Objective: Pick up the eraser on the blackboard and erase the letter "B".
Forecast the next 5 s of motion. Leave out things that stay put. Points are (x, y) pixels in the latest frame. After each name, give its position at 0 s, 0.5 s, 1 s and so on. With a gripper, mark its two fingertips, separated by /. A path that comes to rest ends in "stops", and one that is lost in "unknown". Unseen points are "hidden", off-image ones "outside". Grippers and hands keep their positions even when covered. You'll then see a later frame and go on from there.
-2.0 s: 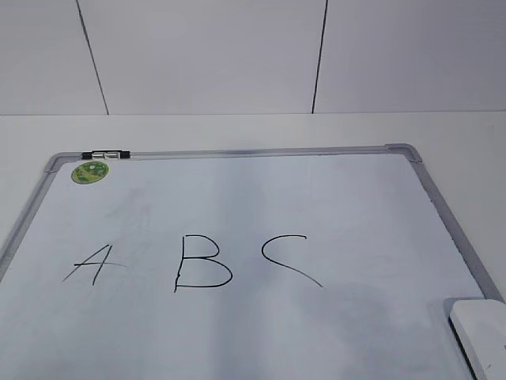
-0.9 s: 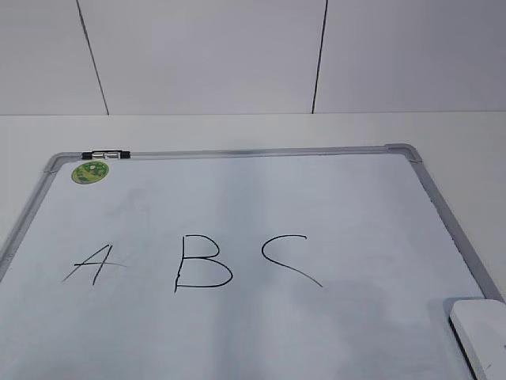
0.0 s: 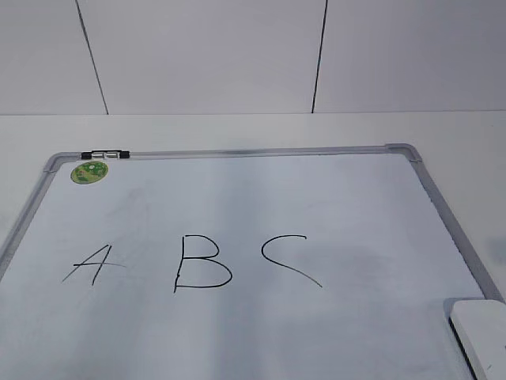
robot's left gripper: outside outside outside outside outside/(13, 232) (1, 229)/(18, 230) (9, 238)/(26, 238) (8, 238)/(23, 239) (9, 241)/(24, 241) (19, 241)/(21, 241) (20, 241)/(21, 241)

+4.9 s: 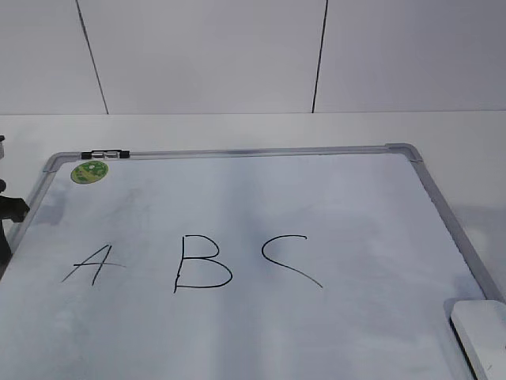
white board eraser: (490, 347) (490, 347) (490, 347) (490, 347) (490, 347) (490, 347) (493, 348) (496, 337) (494, 282) (442, 248) (305, 243)
robot's right gripper: outside outside outside (484, 353)/outside (463, 359)/outside (466, 368)/outside (475, 368)/outside (476, 356)/outside (479, 294)/outside (409, 242)/(457, 235) (278, 236)/(320, 220)

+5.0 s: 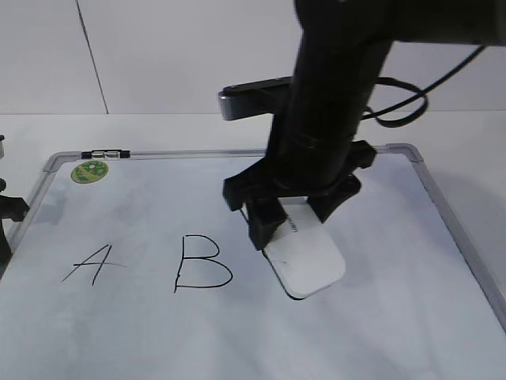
white board eraser: (293, 242) (213, 282) (202, 292) (200, 289) (211, 265) (217, 255) (213, 257) (210, 259) (218, 239) (212, 201) (195, 192)
robot's left gripper: (19, 243)/(21, 243) (19, 243)/(21, 243) (19, 244)/(20, 244) (18, 244)/(20, 244) (18, 243)/(19, 243) (18, 244)/(19, 244) (15, 246)/(17, 246) (13, 248)/(15, 248) (13, 248)/(15, 248) (12, 250)/(14, 250) (11, 251)/(13, 251)
robot's right gripper: (268, 236)/(309, 220) (190, 271)/(228, 249) (178, 291)/(215, 268) (182, 286)/(219, 262) (191, 261)/(227, 242) (201, 247)/(237, 231) (188, 257)/(222, 236) (188, 254)/(223, 236) (195, 233)/(232, 223) (193, 191)/(229, 183) (172, 179)/(211, 173)

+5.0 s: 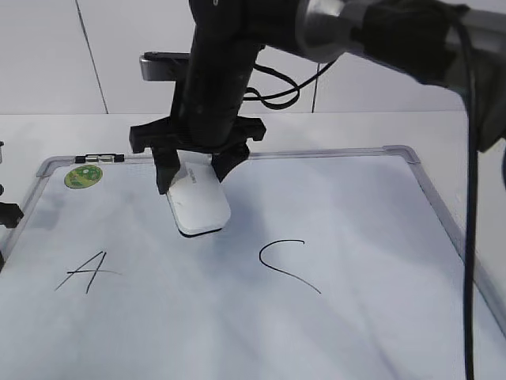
white board eraser: (195, 192) (176, 276) (190, 269) (204, 262) (218, 256) (208, 259) (191, 268) (210, 249) (219, 241) (207, 251) (197, 240)
robot's right gripper: (172, 179)/(211, 173) (151, 264)/(193, 243) (165, 287)/(202, 262) (171, 283)/(208, 260) (204, 251)/(239, 235) (187, 256)/(222, 235) (167, 263)/(203, 241) (203, 233)/(237, 219) (196, 236)/(231, 221) (164, 263)/(200, 242) (195, 234)/(229, 220)

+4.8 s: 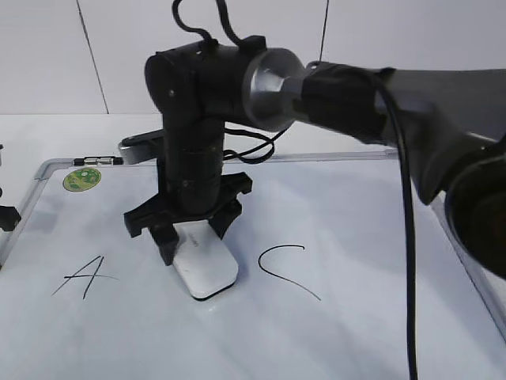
white board eraser: (199, 256) (195, 215) (203, 179) (264, 166) (372, 193) (446, 232) (450, 240) (441, 245) (432, 249) (428, 250) (436, 248)
robot's right gripper: (178, 249)/(214, 232) (191, 222)/(226, 208) (170, 171)/(207, 161) (246, 161)/(283, 147) (349, 185)/(392, 175) (415, 228)/(462, 218) (426, 234)/(469, 226) (411, 245)/(451, 237) (406, 248)/(445, 239) (406, 246)/(444, 243) (413, 246)/(451, 242)

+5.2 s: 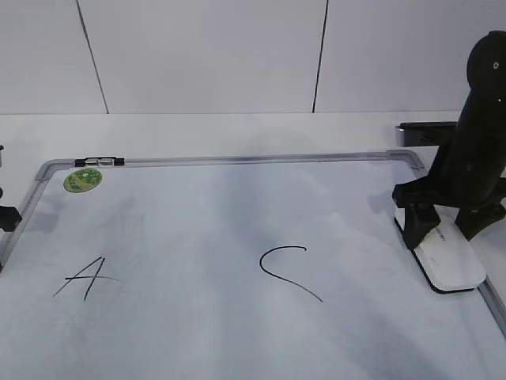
robot's left gripper: (9, 256)/(10, 256) (9, 256)/(10, 256) (9, 256)/(10, 256) (8, 257)/(10, 257) (8, 257)/(10, 257) (8, 257)/(10, 257) (8, 257)/(10, 257) (8, 257)/(10, 257) (5, 257)/(13, 258) (2, 235)/(21, 235) outside/(3, 215)
robot's right gripper: (418, 245)/(456, 242) (417, 245)/(455, 242) (416, 245)/(456, 242) (418, 242)/(462, 241) (423, 244)/(468, 242) (421, 234)/(466, 233) (418, 213)/(465, 211) (417, 185)/(464, 184) (429, 152)/(478, 152) (443, 126)/(495, 126) (486, 122)/outside

